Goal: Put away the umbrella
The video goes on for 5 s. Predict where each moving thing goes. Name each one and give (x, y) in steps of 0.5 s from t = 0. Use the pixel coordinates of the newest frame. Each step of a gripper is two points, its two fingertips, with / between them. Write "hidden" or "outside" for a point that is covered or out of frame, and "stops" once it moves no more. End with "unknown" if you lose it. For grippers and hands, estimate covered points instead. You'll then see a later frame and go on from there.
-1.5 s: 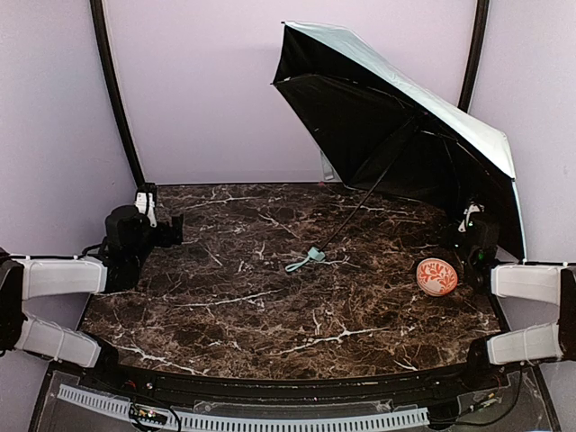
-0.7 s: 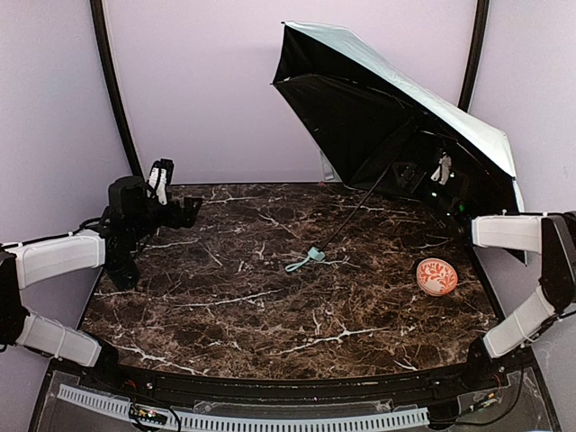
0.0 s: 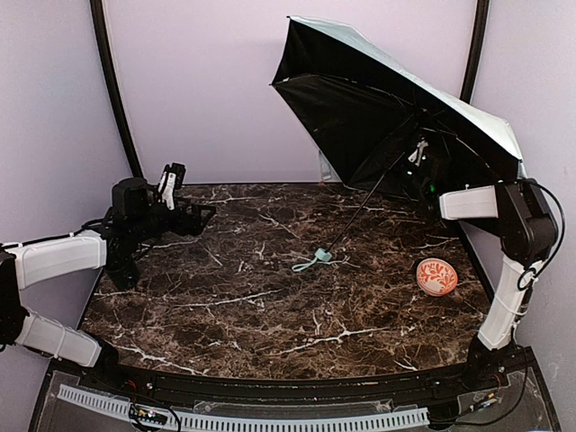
mint and black umbrella: (400, 131) (358, 124) (317, 117) (314, 117) (307, 117) (292, 118) (289, 119) (288, 120) (285, 119) (286, 119) (283, 123)
robot's left gripper: (191, 202)/(215, 210) (238, 220)/(250, 235) (265, 235)/(274, 251) (282, 247)/(284, 253) (285, 250)/(285, 251) (279, 252)/(279, 252) stops
robot's right gripper: (383, 152)/(384, 153) (319, 140)/(320, 141) (281, 132)/(282, 133) (277, 130)/(278, 131) (272, 130)/(276, 133) (293, 89)/(296, 99) (296, 82)/(298, 94) (293, 88)/(295, 98) (287, 85)/(290, 95) (282, 89)/(283, 98) (279, 93)/(280, 97)

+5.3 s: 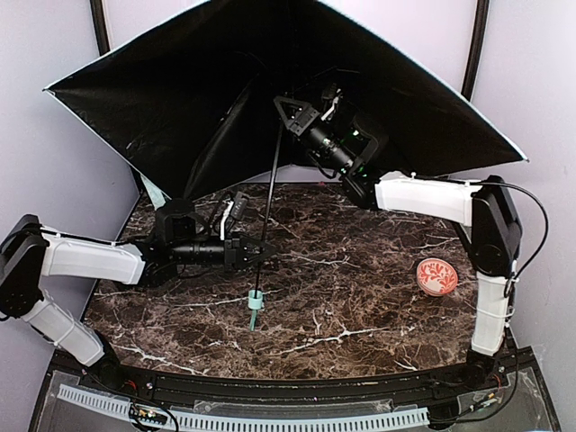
mint and black umbrella: (281, 126) (303, 136) (288, 126) (259, 117) (265, 124) (280, 127) (307, 121) (312, 114) (313, 116) stops
robot's left gripper: (275, 249)/(275, 249) (287, 240)/(288, 241) (285, 241)/(285, 242) (266, 211)/(267, 212) (262, 218)/(263, 219) (260, 222)/(265, 225) (263, 188)/(272, 200) (266, 188)/(266, 189) (271, 190)/(271, 190) stops
robot's right gripper: (275, 101)/(277, 104) (287, 116)/(291, 117) (285, 138)/(292, 138) (266, 171)/(281, 169) (250, 116)/(269, 117) (251, 123)/(253, 123) (250, 102)/(251, 104) (251, 93)/(251, 94) (276, 60)/(286, 69) (275, 61)/(288, 70) (272, 67)/(279, 72)

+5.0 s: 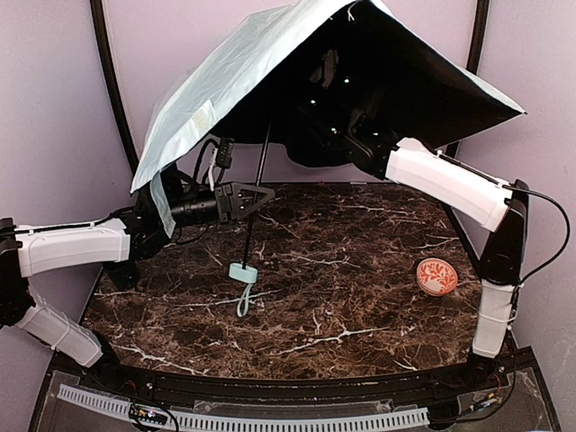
mint and black umbrella: (315, 119) (310, 126) (306, 138) (307, 156) (281, 192) (279, 202) (317, 156) (374, 129) (360, 170) (305, 264) (298, 276)
robot's left gripper: (273, 193)/(273, 193) (269, 197)/(270, 198) (267, 209)/(268, 210) (268, 216)/(268, 217) (264, 193)/(265, 194) (266, 201)/(267, 202) (271, 244)/(278, 258) (235, 246)/(241, 270) (196, 182)/(217, 196) (204, 191)/(224, 206) (231, 237)/(240, 264)
robot's right gripper: (272, 68)/(279, 72) (265, 82)/(270, 84) (262, 108)/(268, 108) (261, 123)/(266, 124) (241, 175)/(246, 173) (247, 189)/(252, 187) (307, 133)/(312, 134) (367, 96)/(373, 97) (336, 144)/(341, 139) (302, 252)/(304, 246) (298, 264)/(300, 260)

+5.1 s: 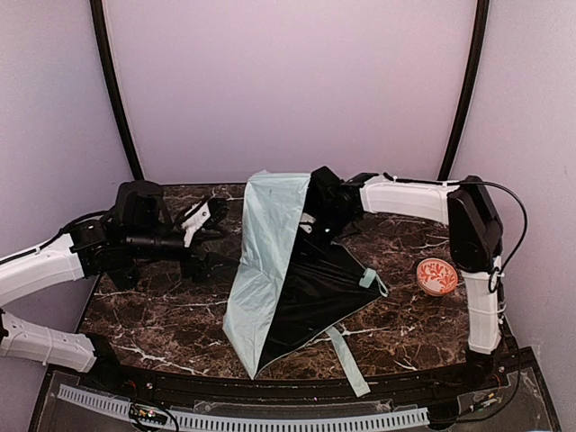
mint and black umbrella: (297, 277) (297, 188) (310, 136) (319, 124) (320, 126) (332, 151) (346, 198) (321, 213) (306, 238) (291, 263) (279, 283)
robot's left gripper: (228, 233)/(238, 262) (211, 198)/(224, 229) (240, 234)/(247, 260) (244, 244)/(248, 270) (259, 259)/(260, 261) (242, 258)/(242, 258) (255, 253)/(255, 253) (267, 239)/(267, 240) (266, 247)/(266, 247) (239, 235)/(251, 266) (205, 248)/(217, 282)
robot's right gripper: (297, 258)/(299, 254) (305, 170)/(306, 167) (305, 120)/(306, 117) (312, 102)/(314, 99) (312, 103)/(315, 100) (335, 141)/(337, 136) (346, 185)/(345, 178) (322, 204)/(321, 198) (310, 201)/(310, 196) (300, 233)/(302, 229) (296, 270)/(299, 265)

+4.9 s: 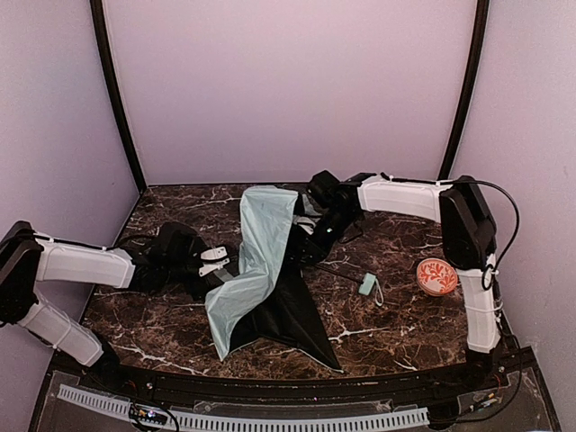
mint and black umbrella: (281, 281) (276, 288) (275, 288) (275, 281) (277, 243) (267, 133) (253, 101) (275, 99) (316, 102) (370, 138) (363, 142)
robot's left gripper: (207, 249)/(219, 284) (211, 254)/(222, 293) (226, 242)/(241, 275) (232, 234)/(250, 263) (222, 219)/(243, 248) (228, 214)/(240, 246) (210, 202)/(241, 223) (210, 197)/(237, 214) (245, 269)/(255, 307) (231, 214)/(250, 240) (236, 208)/(244, 238)
robot's right gripper: (296, 267)/(298, 264) (291, 266)/(300, 257) (316, 259)/(331, 250) (315, 288)/(328, 278) (314, 268)/(315, 267) (312, 154)/(313, 153) (310, 120)/(311, 119) (309, 123)/(309, 123) (366, 86)/(366, 85) (399, 118)/(398, 115) (385, 130)/(385, 128)

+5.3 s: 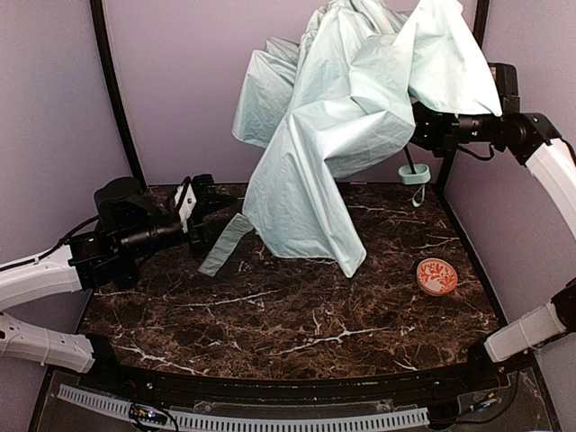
mint and black umbrella: (353, 128) (352, 132) (346, 134) (338, 141) (331, 148) (307, 204) (281, 213) (283, 181) (280, 274) (273, 282) (265, 274)
robot's left gripper: (234, 197)/(243, 216) (259, 177)/(263, 203) (285, 169)/(297, 201) (306, 190)/(305, 232) (308, 195)/(309, 196) (301, 202)/(301, 203) (302, 197)/(302, 198) (294, 165)/(294, 167) (280, 251)/(284, 284) (240, 260)/(243, 297) (229, 276)/(232, 314)
robot's right gripper: (385, 126)/(384, 124) (384, 125)/(383, 124) (377, 130)/(376, 128) (368, 136)/(368, 134) (362, 152)/(362, 151) (355, 235)/(354, 233) (343, 234)/(343, 232) (342, 200)/(342, 198) (341, 287)/(342, 285) (332, 295)/(332, 293) (337, 294)/(337, 293)

